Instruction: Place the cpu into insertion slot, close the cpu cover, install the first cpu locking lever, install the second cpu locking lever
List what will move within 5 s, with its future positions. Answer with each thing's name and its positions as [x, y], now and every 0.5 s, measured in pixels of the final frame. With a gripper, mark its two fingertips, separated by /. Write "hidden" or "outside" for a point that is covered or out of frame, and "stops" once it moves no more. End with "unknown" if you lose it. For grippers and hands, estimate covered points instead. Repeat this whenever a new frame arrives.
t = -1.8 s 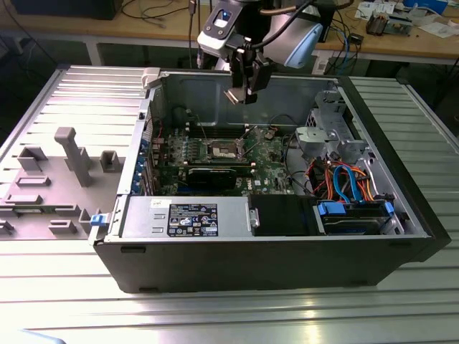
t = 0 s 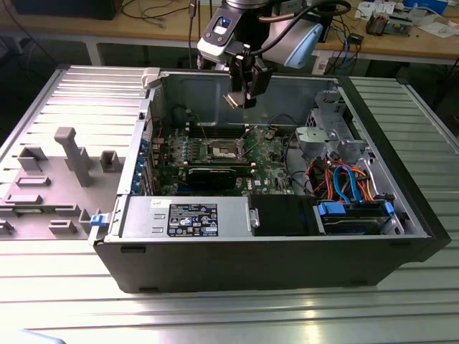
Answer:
square silver CPU chip: [236, 99] [236, 100] [236, 100] [236, 100] [236, 101] [237, 101] [236, 103] [236, 106] [236, 108] [237, 112] [236, 113]
gripper: [248, 115]/[237, 102] [247, 116]/[237, 102] [247, 116]/[238, 103] [247, 116]/[238, 103] [247, 116]/[238, 103] [247, 117]/[238, 103] [246, 118]/[238, 104] [245, 123]/[239, 109] [244, 126]/[239, 112] [243, 129]/[239, 115] [241, 130]/[238, 116]

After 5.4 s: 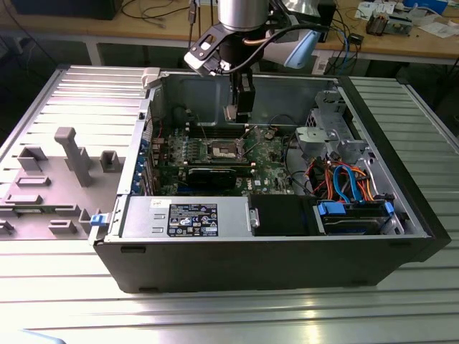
square silver CPU chip: [235, 113] [235, 113] [235, 113] [235, 113] [235, 114] [235, 115] [235, 115] [235, 115] [235, 117] [234, 119] [232, 122]
gripper: [241, 130]/[238, 116] [240, 130]/[238, 116] [240, 130]/[238, 116] [240, 131]/[238, 116] [240, 133]/[238, 118] [240, 133]/[239, 118] [240, 133]/[239, 118] [240, 133]/[239, 118] [239, 134]/[238, 120] [238, 137]/[237, 123] [236, 140]/[235, 125]

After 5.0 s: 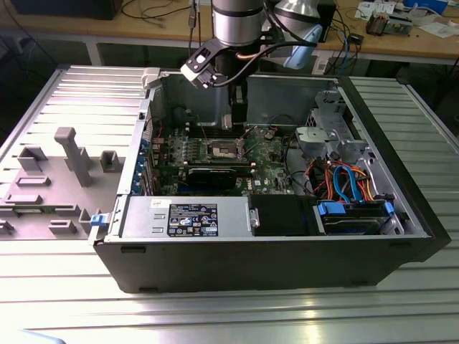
square silver CPU chip: [232, 122] [230, 126] [229, 128] [228, 131] [228, 134] [227, 136] [227, 136] [227, 136] [227, 137] [227, 139] [227, 142]
gripper: [236, 140]/[235, 125] [234, 143]/[233, 128] [233, 146]/[231, 131] [232, 148]/[231, 134] [232, 151]/[230, 136] [231, 153]/[230, 139] [231, 153]/[230, 139] [231, 153]/[230, 139] [231, 154]/[230, 140] [231, 157]/[229, 142] [230, 159]/[229, 145]

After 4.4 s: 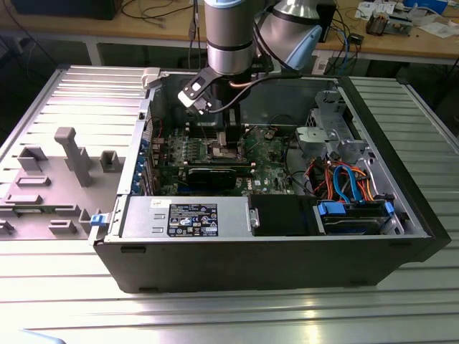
square silver CPU chip: [227, 138] [227, 141] [227, 143] [226, 145] [225, 146] stops
gripper: [231, 156]/[229, 142] [230, 159]/[229, 145] [230, 160]/[228, 145] [229, 162]/[228, 148] [229, 162]/[228, 148] [228, 162]/[227, 148] stops

